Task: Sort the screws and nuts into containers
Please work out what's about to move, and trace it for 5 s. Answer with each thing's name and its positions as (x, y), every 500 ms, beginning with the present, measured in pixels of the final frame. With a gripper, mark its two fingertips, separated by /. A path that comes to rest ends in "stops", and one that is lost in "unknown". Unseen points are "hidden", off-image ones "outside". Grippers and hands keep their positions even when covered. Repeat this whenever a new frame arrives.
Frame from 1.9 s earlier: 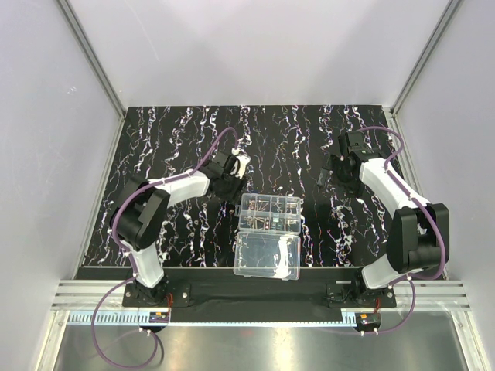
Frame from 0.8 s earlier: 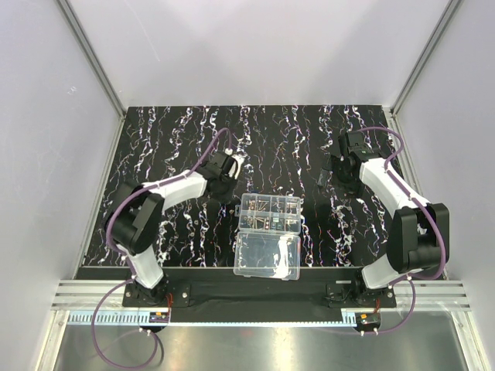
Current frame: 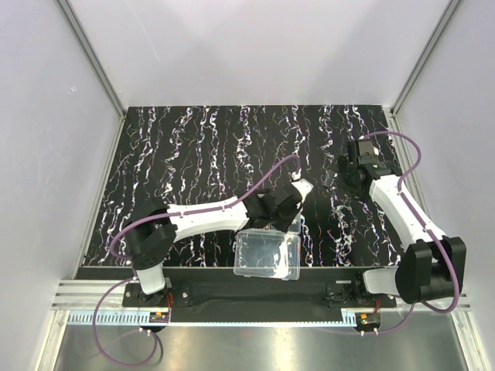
robot's left gripper: (286, 219)/(290, 222) (279, 217)/(283, 220) (268, 210)/(287, 220) (195, 182)/(216, 177) (199, 196)/(213, 194) (204, 195)/(213, 193) (207, 194)/(212, 194) (208, 194)/(210, 194) (251, 177)/(254, 177) (264, 188)/(266, 189) (279, 196)/(281, 197)

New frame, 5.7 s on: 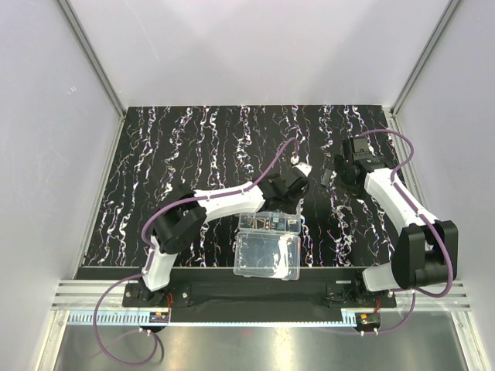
robot's left gripper: (291, 206)/(293, 206) (293, 204)/(295, 205) (294, 204)/(296, 205) (288, 198)/(301, 205) (237, 173)/(256, 176) (194, 206)/(210, 203) (199, 203)/(211, 201) (200, 205)/(210, 203) (204, 203)/(207, 202) (206, 196)/(209, 196) (273, 197)/(276, 198)

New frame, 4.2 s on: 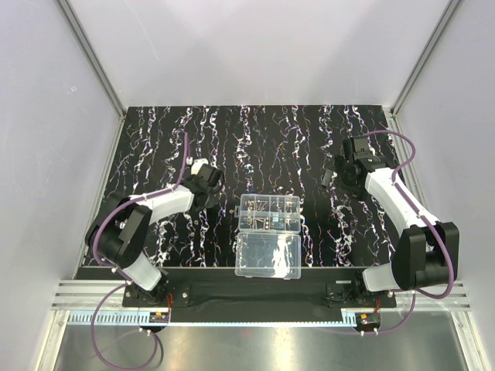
robot's left gripper: (205, 203)/(207, 202) (231, 188)/(234, 188) (292, 214)/(294, 215) (295, 221)/(297, 222) (287, 211)/(302, 220) (221, 167)/(242, 168) (190, 177)/(216, 174) (186, 178)/(213, 175) (184, 178)/(211, 174) stops
robot's right gripper: (326, 186)/(350, 196) (330, 185)/(354, 197) (337, 186)/(361, 200) (337, 188)/(362, 201) (337, 191)/(361, 204) (331, 196)/(349, 206) (329, 205)/(339, 211) (331, 206)/(338, 209) (335, 208)/(336, 209) (327, 210)/(340, 216) (325, 216)/(335, 220)

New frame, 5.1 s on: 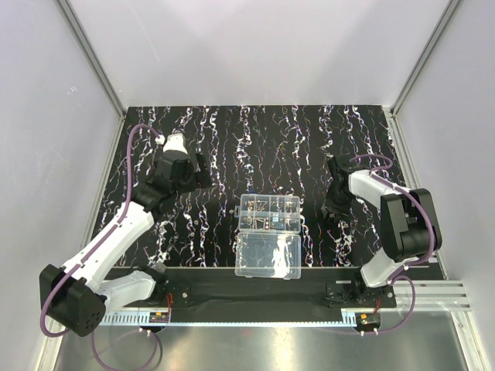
small metal screw: (330, 213) (330, 213) (330, 213) (330, 213) (309, 198) (297, 198) (293, 204) stops
robot's right gripper: (325, 216)/(335, 220) (325, 215)/(334, 218) (326, 213)/(333, 216) (328, 213)/(331, 214) (303, 191)/(306, 191) (292, 199)/(295, 200) (290, 194)/(309, 197) (353, 170)/(368, 179) (352, 169)/(365, 175) (352, 172)/(362, 176) (352, 173)/(361, 176)

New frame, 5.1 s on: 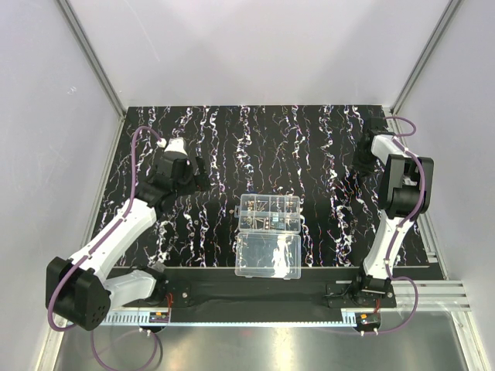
small metal nut: (357, 173) (357, 173) (357, 173) (357, 173) (350, 176) (327, 192) (304, 214) (297, 221) stops
robot's right gripper: (353, 173)/(360, 176) (353, 173)/(359, 176) (354, 174)/(357, 175) (351, 175)/(357, 177) (353, 176)/(356, 177) (314, 187)/(317, 188) (296, 221)/(299, 221) (287, 219)/(298, 220) (308, 184)/(333, 193) (337, 194)/(358, 203) (341, 203)/(355, 210)

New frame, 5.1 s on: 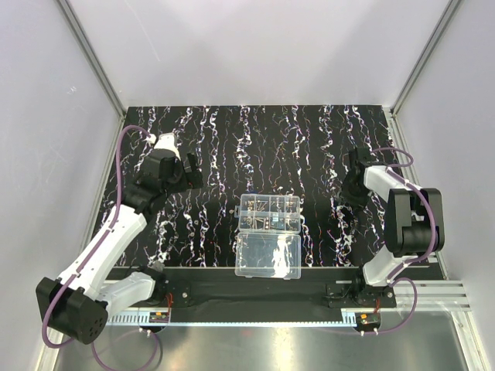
small metal screw: (349, 208) (349, 208) (349, 208) (341, 207) (320, 204) (299, 201) (294, 206) stops
robot's right gripper: (341, 203)/(354, 209) (345, 205)/(354, 210) (347, 207)/(350, 209) (343, 206)/(346, 208) (297, 192)/(301, 193) (292, 201)/(295, 202) (288, 189)/(309, 193) (327, 213)/(349, 229) (329, 218)/(346, 231) (335, 215)/(350, 228) (340, 219)/(347, 225)

